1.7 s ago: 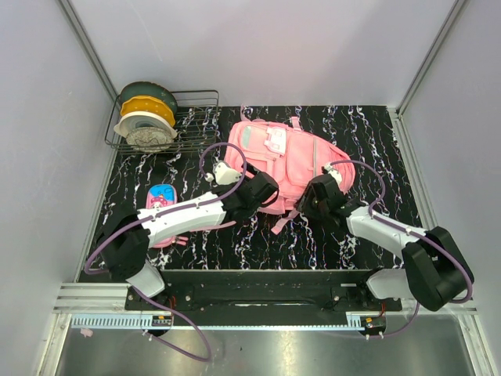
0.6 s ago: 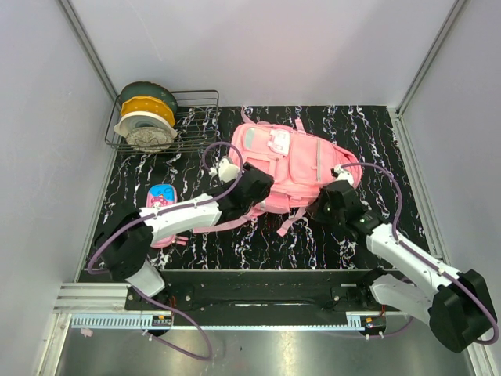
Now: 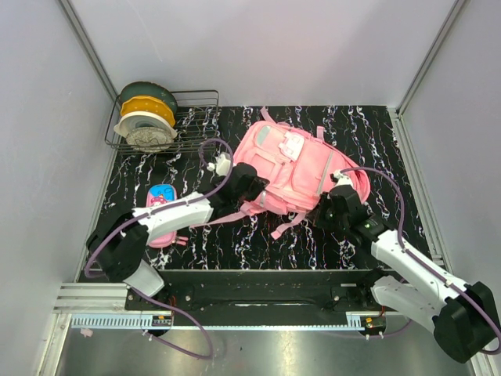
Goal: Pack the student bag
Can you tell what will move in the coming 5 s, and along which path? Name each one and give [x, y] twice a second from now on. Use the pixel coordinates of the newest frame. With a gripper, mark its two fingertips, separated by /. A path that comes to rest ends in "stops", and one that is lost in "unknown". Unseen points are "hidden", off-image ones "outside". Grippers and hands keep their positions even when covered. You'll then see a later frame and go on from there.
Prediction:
pink backpack: [298, 167] [292, 169] [286, 170] [279, 169] [264, 170] [274, 171] [286, 170] [292, 171] [295, 173] [297, 175] [299, 175]
robot's left gripper: [264, 182]/[265, 180] [252, 172]/[254, 170] [250, 174]/[251, 172] [242, 171]/[244, 169] [208, 160]/[210, 158] [239, 174]/[241, 172] [255, 178]/[257, 176] [257, 180]/[259, 178] [254, 192]/[269, 183] [255, 193]/[274, 188] [258, 190]/[277, 186]
robot's right gripper: [309, 216]/[309, 216] [299, 213]/[299, 213] [295, 222]/[295, 222] [293, 217]/[293, 217] [298, 242]/[298, 242] [282, 225]/[285, 226] [286, 226]/[294, 227] [289, 223]/[299, 223] [303, 212]/[321, 216] [303, 215]/[316, 218] [302, 230]/[315, 231]

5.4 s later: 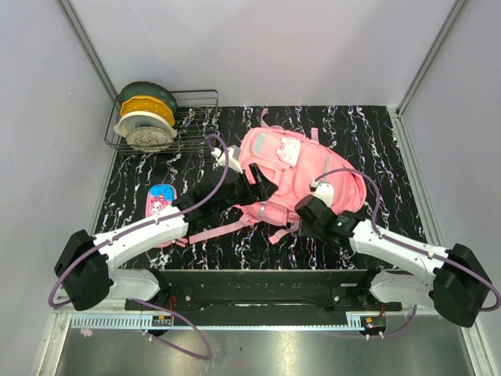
robot's left gripper: [257, 191]/[277, 187] [259, 193]/[278, 189] [261, 195]/[280, 190] [262, 195]/[281, 190] [262, 195]/[281, 190] [265, 195]/[284, 191] [267, 197]/[286, 194] [268, 196]/[286, 192] [268, 195]/[286, 192] [265, 197]/[284, 195] [263, 197]/[283, 194]
robot's right gripper: [302, 226]/[313, 227] [300, 223]/[309, 223] [307, 225]/[308, 224] [305, 228]/[313, 227] [308, 223]/[310, 223] [308, 228]/[311, 228] [310, 233]/[321, 242] [315, 220]/[327, 226] [310, 226]/[319, 229] [311, 218]/[321, 220] [308, 227]/[319, 226]

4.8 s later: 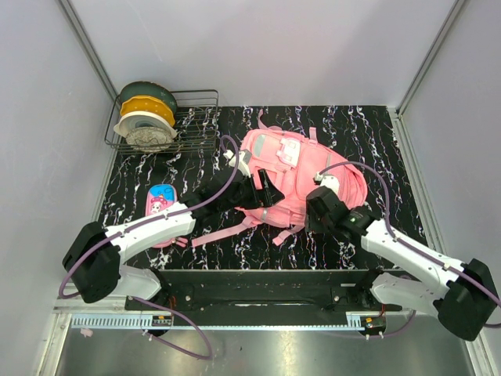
robot's left gripper: [264, 198]/[283, 196] [263, 196]/[282, 194] [260, 195]/[280, 193] [258, 197]/[277, 195] [255, 198]/[274, 195] [268, 207]/[287, 204] [270, 212]/[291, 205] [285, 205]/[291, 202] [288, 203]/[290, 203] [289, 204]/[290, 203] [286, 201]/[287, 200]
robot's right gripper: [307, 222]/[317, 222] [307, 226]/[317, 224] [310, 225]/[317, 224] [315, 226]/[315, 226] [316, 228]/[316, 228] [315, 228]/[315, 228] [315, 228]/[315, 228] [312, 229]/[312, 229] [312, 227]/[314, 227] stops

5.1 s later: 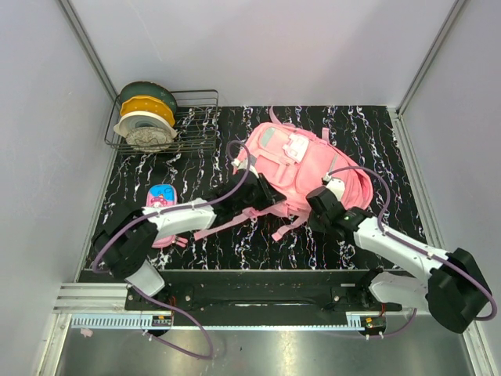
pink backpack: [302, 170] [288, 167] [282, 168] [279, 169] [277, 171] [276, 173] [273, 176] [271, 181] [268, 184] [273, 182] [288, 179]
robot's left gripper: [282, 197]/[283, 196] [250, 184]/[251, 183] [243, 184]/[263, 179] [248, 217]/[268, 208] [270, 215]/[289, 202] [285, 206]/[286, 206] [250, 201]/[250, 201] [241, 207]/[259, 205] [245, 244]/[262, 232] [277, 229]/[279, 228] [297, 215]/[298, 215]
robot's right gripper: [312, 220]/[312, 220] [314, 225]/[314, 225] [315, 225]/[315, 225] [314, 226]/[314, 226] [315, 228]/[315, 228] [318, 229]/[318, 229] [305, 229]/[305, 229] [306, 237]/[306, 237] [307, 241]/[307, 241] [308, 238]/[308, 238] [313, 241]/[313, 241]

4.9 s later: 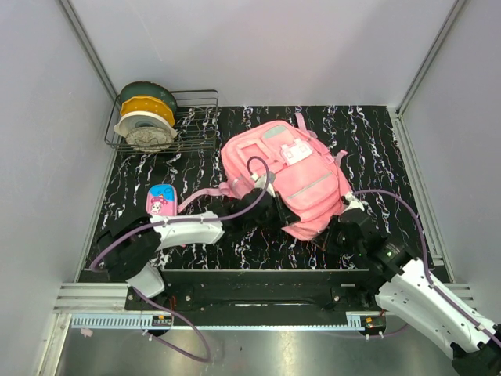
pink backpack: [287, 178] [290, 181] [283, 183] [283, 183] [283, 183] [257, 185] [264, 180] [263, 185] stops
robot's left gripper: [298, 218]/[298, 218] [254, 210]/[255, 210] [235, 207]/[251, 201] [252, 238]/[267, 225] [263, 228]/[264, 228] [225, 221]/[225, 221] [231, 213]/[231, 213] [212, 213]/[213, 212] [216, 216]/[228, 208] [238, 246]/[252, 230] [251, 235]/[251, 235]
robot's right gripper: [314, 241]/[314, 241] [300, 240]/[300, 240] [297, 241]/[297, 241] [295, 241]/[295, 241] [293, 243]/[293, 243] [271, 238]/[271, 238] [273, 241]/[273, 241] [265, 236]/[265, 236] [285, 248]/[285, 248] stops

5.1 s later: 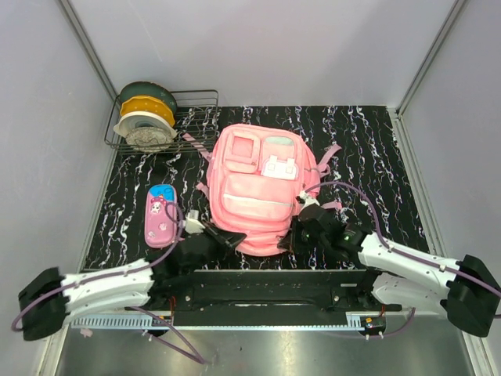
robot's left gripper: [244, 234]/[244, 234] [226, 236]/[226, 236] [240, 226]/[258, 218] [257, 228]/[257, 228] [212, 200]/[212, 200] [234, 224]/[247, 216] [241, 245]/[256, 231] [248, 228]/[249, 227] [219, 218]/[219, 218] [217, 220]/[224, 212] [215, 215]/[228, 209]
robot's right gripper: [282, 245]/[282, 245] [266, 248]/[266, 248] [279, 253]/[279, 253] [292, 248]/[292, 248] [295, 247]/[295, 247] [294, 246]/[294, 246] [291, 241]/[291, 241] [292, 241]/[292, 241] [275, 236]/[275, 236] [283, 245]/[283, 245] [290, 235]/[307, 240]

